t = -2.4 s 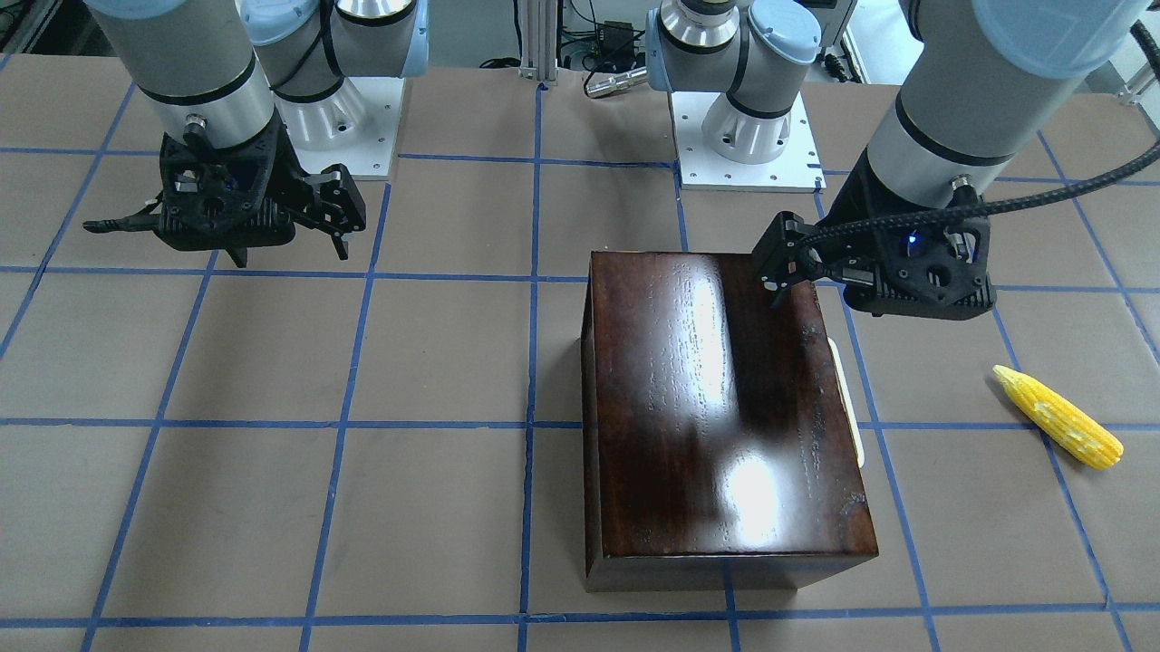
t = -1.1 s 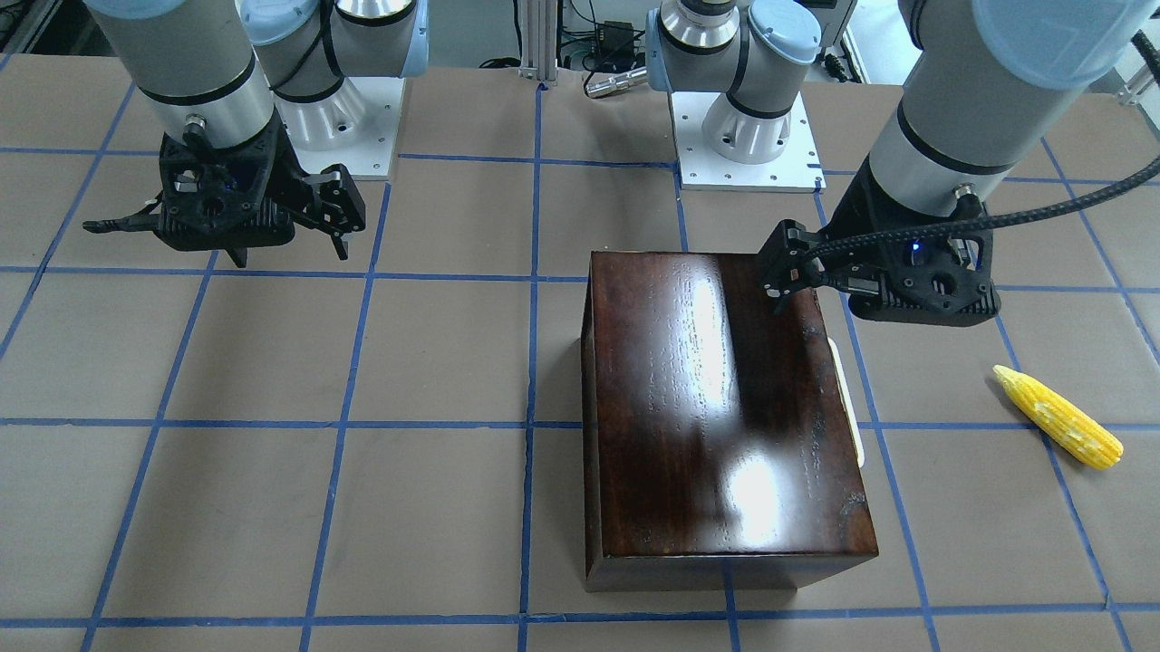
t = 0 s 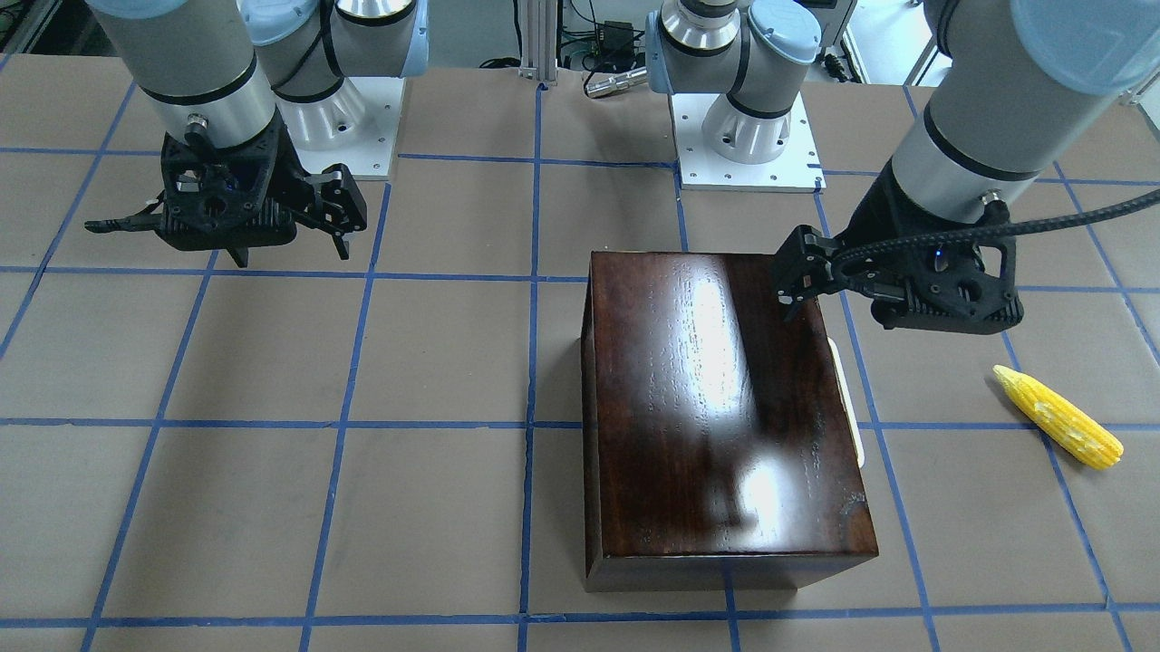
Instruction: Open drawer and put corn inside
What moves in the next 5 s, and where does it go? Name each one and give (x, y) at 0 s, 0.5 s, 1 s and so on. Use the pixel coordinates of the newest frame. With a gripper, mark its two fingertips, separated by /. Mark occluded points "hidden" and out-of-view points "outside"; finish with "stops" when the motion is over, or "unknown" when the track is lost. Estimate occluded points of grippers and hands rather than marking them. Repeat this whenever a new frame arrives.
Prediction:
robot's left gripper: (878, 322)/(785, 315) (919, 325)/(828, 320) (1017, 342)/(929, 331) (1028, 372)/(952, 352) (990, 404)/(926, 381) (939, 419)/(886, 395) (915, 427)/(866, 405) (897, 428)/(848, 406) (887, 434)/(837, 412) (887, 438)/(837, 416) (900, 441)/(848, 419)

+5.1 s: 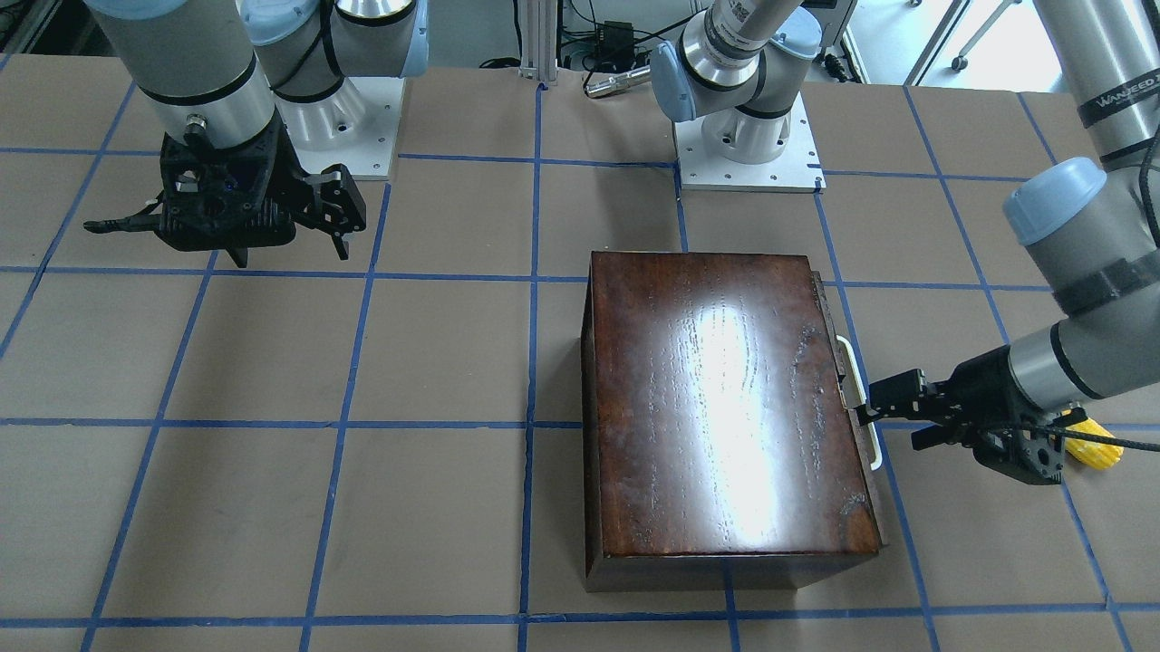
wooden drawer with white handle: (750, 413) (760, 413) (770, 413) (783, 413) (796, 413) (806, 413) (814, 413) (822, 413) stops
robot's left gripper: (906, 442)/(853, 420) (923, 443)/(867, 422) (929, 443)/(872, 422) (943, 438)/(886, 419) (968, 440)/(909, 422) (978, 438)/(919, 420) (987, 435)/(928, 418) (994, 434)/(934, 416) (1007, 432)/(947, 413) (1017, 433)/(956, 412) (1087, 416)/(1026, 406)

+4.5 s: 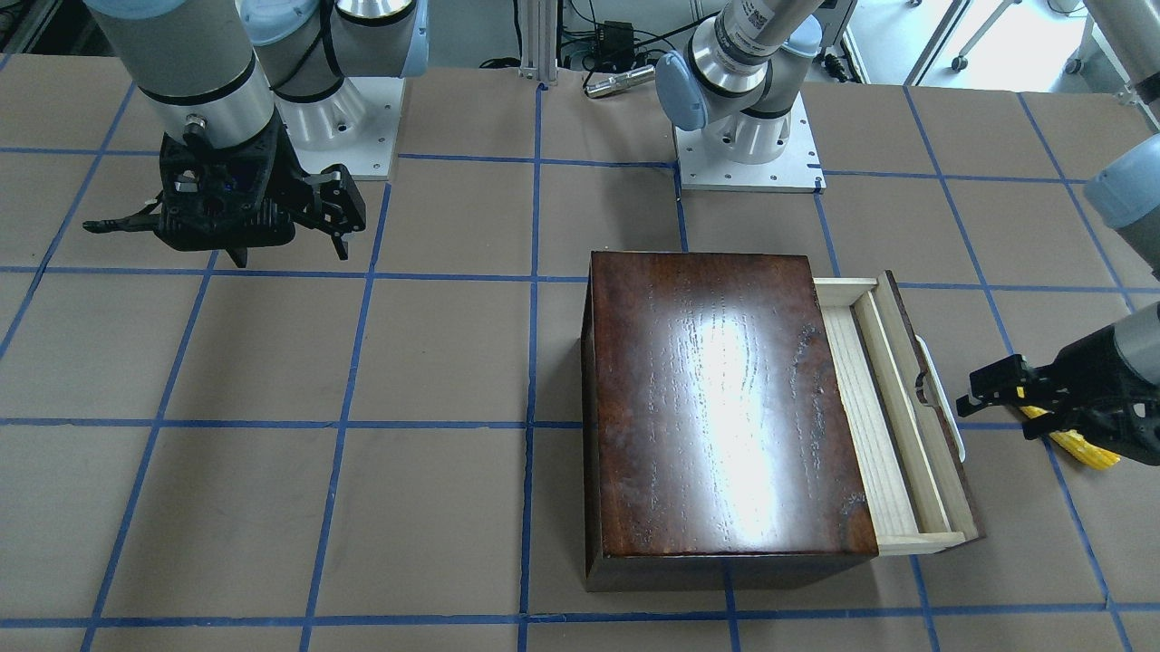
yellow corn cob: (1058, 418) (1058, 418) (1058, 418) (1058, 418) (1058, 418) (1068, 409) (1081, 397) (1094, 385) (1091, 370) (1079, 352) (1038, 358)
robot's left gripper: (1021, 432)/(960, 411) (1091, 414)/(1031, 406) (1090, 390)/(1046, 405) (1087, 388)/(1050, 412) (1084, 402)/(1047, 428) (1085, 414)/(1050, 439) (1084, 418)/(1065, 430) (1098, 405)/(1074, 416) (1139, 372)/(1115, 375) (1107, 361)/(1079, 361) (1009, 374)/(980, 370)

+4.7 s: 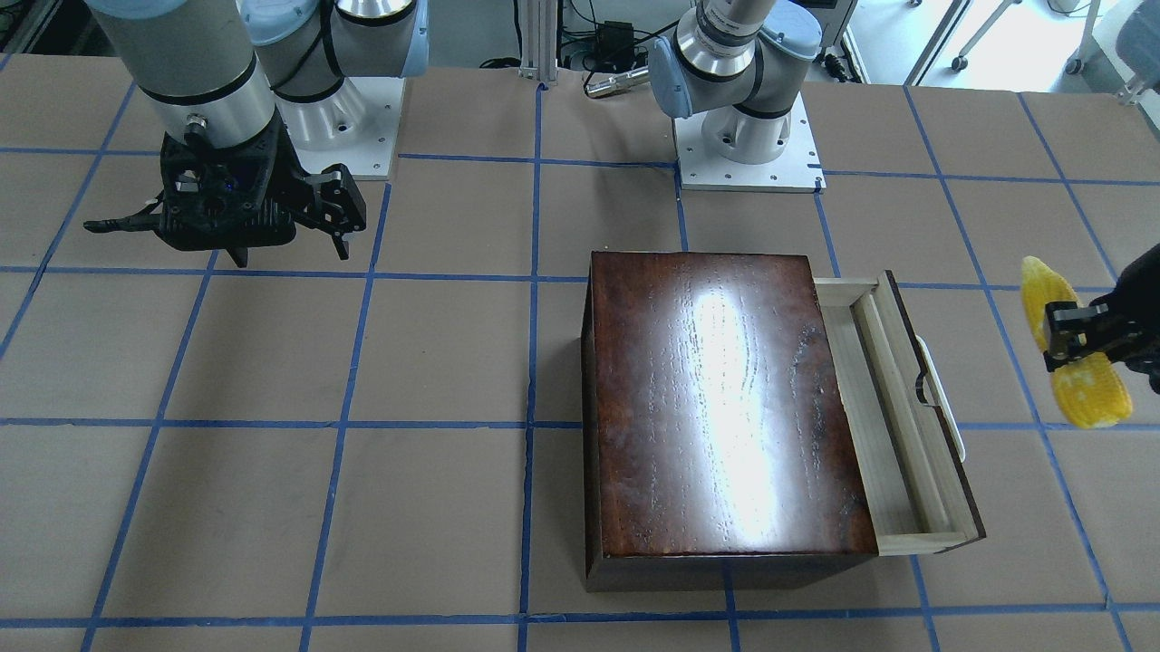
yellow corn cob: (1075, 346) (1016, 366) (958, 385) (899, 405) (892, 416) (892, 425) (892, 434) stops
robot's left gripper: (1075, 367)/(1046, 365) (977, 376)/(949, 371) (930, 393)/(904, 389) (901, 422)/(877, 420) (893, 433)/(871, 430) (932, 431)/(856, 423) (951, 422)/(870, 413) (978, 378)/(889, 372) (911, 344)/(817, 336) (813, 317)/(722, 311) (798, 304)/(709, 298)

